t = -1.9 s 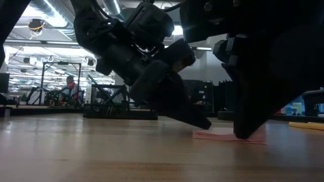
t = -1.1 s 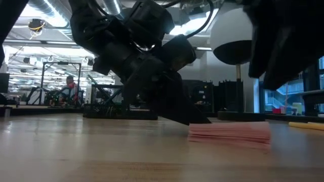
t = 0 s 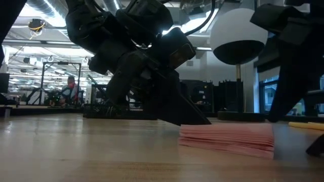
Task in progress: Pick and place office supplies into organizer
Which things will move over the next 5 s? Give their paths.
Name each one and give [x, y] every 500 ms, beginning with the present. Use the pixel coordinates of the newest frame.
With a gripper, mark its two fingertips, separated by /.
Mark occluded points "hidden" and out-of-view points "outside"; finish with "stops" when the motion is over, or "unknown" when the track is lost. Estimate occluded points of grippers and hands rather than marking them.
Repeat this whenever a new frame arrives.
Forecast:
pink sticky note pad: [227, 139] [227, 141] [223, 132] [220, 124] [216, 130] [211, 140] [211, 132] [211, 128] [210, 129] [212, 129] [213, 129]
robot's right gripper: [314, 156]/[274, 124] [286, 158]/[254, 129] [260, 149]/[236, 122] [260, 150]/[234, 122] [269, 153]/[235, 121] [247, 166]/[218, 128] [238, 158]/[219, 130] [236, 151]/[226, 136] [249, 156]/[236, 141] [251, 157]/[237, 141] [248, 156]/[236, 141]

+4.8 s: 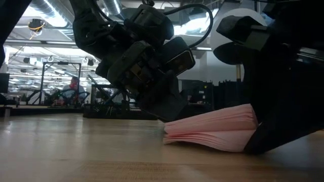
pink sticky note pad: [213, 129] [213, 128] [211, 124] [208, 127] [213, 128] [217, 128] [215, 124] [209, 118] [204, 114] stops
robot's right gripper: [254, 158]/[240, 142] [248, 156]/[236, 141] [241, 145]/[230, 131] [260, 164]/[223, 125] [264, 160]/[224, 122] [280, 167]/[234, 127] [297, 167]/[240, 128] [254, 149]/[220, 122] [219, 137]/[199, 112] [209, 129]/[199, 107] [216, 127]/[209, 110]

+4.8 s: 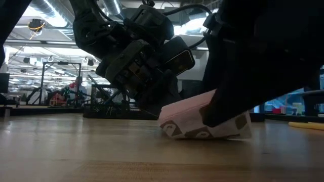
pink sticky note pad: [205, 114] [208, 113] [215, 107] [214, 70] [184, 53] [157, 60] [148, 69] [142, 81] [141, 95] [141, 103] [141, 104]
robot's left gripper: [193, 155]/[189, 153] [193, 155]/[189, 153] [188, 143]/[184, 141] [162, 57]/[157, 52] outside outside [103, 13]/[101, 9] [103, 27]/[101, 24] [104, 29]/[101, 26] [103, 31]/[100, 29] [103, 31]/[100, 29]
robot's right gripper: [204, 121]/[198, 103] [215, 123]/[211, 114] [218, 119]/[218, 118] [223, 74]/[222, 73] [191, 53]/[191, 52] [162, 58]/[162, 58] [146, 71]/[146, 71] [142, 79]/[142, 78] [140, 94]/[140, 94] [142, 100]/[142, 99] [142, 100]/[142, 98]

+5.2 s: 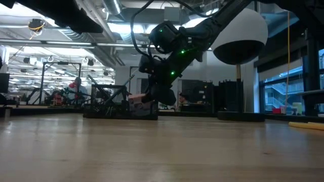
pink sticky note pad: [141, 104] [139, 105] [140, 113] stops
robot's left gripper: [103, 32]/[100, 29] [102, 33]/[99, 31] [101, 34]/[99, 32] [101, 35]/[98, 33] [101, 41]/[99, 39] [102, 44]/[100, 42] stops
robot's right gripper: [142, 100]/[142, 98] [137, 98]/[137, 93] [139, 99]/[137, 92] [168, 75]/[170, 75] [239, 70]/[244, 69] [273, 61]/[279, 59] [297, 86]/[308, 86] [298, 104]/[313, 105] [295, 108]/[317, 110] [307, 119]/outside [305, 129]/outside

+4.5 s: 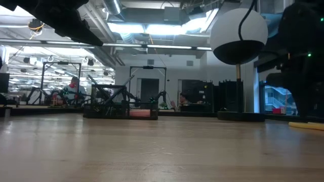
yellow-handled scissors: [313, 126] [312, 126] [312, 126] [296, 126] [221, 127] [146, 127] [103, 127] [106, 127] stops
robot's left gripper: [102, 45]/[100, 43] [102, 45]/[100, 43] [102, 45]/[100, 43] [102, 46]/[100, 44] [102, 46]/[100, 44] [103, 46]/[101, 44] [106, 46]/[103, 44] [134, 58]/[124, 56] [151, 93]/[138, 93] [149, 121]/[140, 126] [140, 140]/[131, 143]
robot's right gripper: [307, 119]/outside [305, 129]/outside [305, 134]/outside [303, 134]/[319, 131] [301, 133]/[307, 129] [237, 125]/[238, 127] [214, 126]/[213, 125] [210, 124]/[210, 124] stops

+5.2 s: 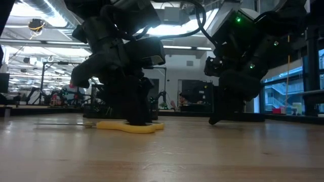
yellow-handled scissors: [108, 126] [108, 109] [109, 92] [121, 44] [132, 24] [124, 51] [123, 74] [123, 82] [123, 86] [120, 87] [117, 89]
robot's left gripper: [138, 140]/[131, 143] [136, 141]/[131, 143] [133, 121]/[128, 122] [149, 29]/[147, 29] [144, 6]/[144, 5] [133, 37]/[134, 37] [135, 58]/[136, 59] [136, 72]/[138, 73] [136, 72]/[139, 74] [130, 57]/[133, 58] [121, 18]/[119, 13]
robot's right gripper: [209, 123]/[210, 123] [209, 123]/[210, 123] [210, 124]/[210, 123] [208, 122]/[209, 122] [205, 120]/[206, 119] [203, 118]/[204, 117] [200, 116]/[201, 115] [201, 116]/[202, 115] [201, 116]/[202, 115] [201, 117]/[202, 116] [191, 69]/[191, 71]

